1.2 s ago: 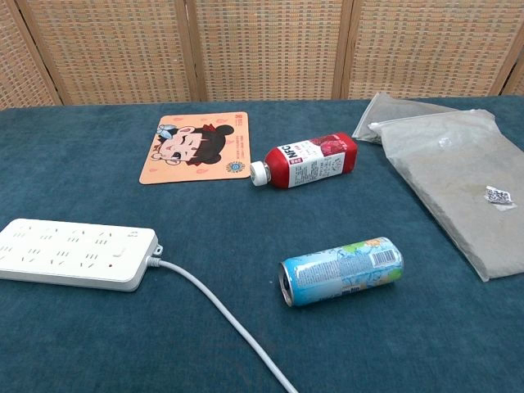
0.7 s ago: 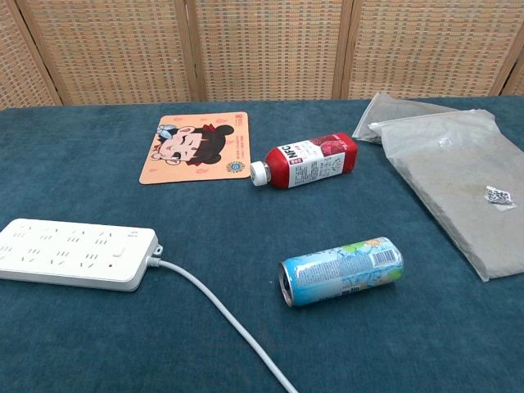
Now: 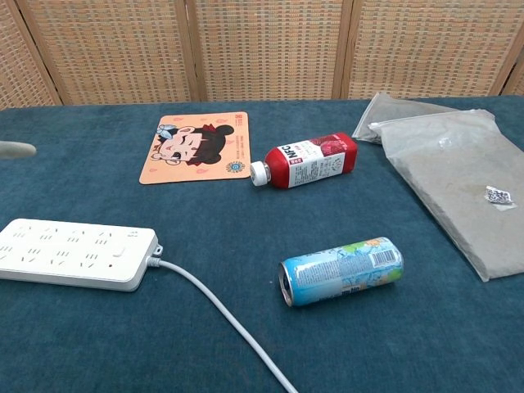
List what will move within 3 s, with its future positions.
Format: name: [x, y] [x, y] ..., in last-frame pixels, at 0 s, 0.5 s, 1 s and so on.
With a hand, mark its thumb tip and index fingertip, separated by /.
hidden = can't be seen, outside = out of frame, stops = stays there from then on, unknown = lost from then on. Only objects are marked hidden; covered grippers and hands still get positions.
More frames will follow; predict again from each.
five-fingered robot hand: [0, 160]/[35, 151] [0, 219]/[76, 217] [33, 222]/[107, 230] [50, 231]/[120, 246] [41, 209]/[113, 229] [22, 170]/[99, 193] outside

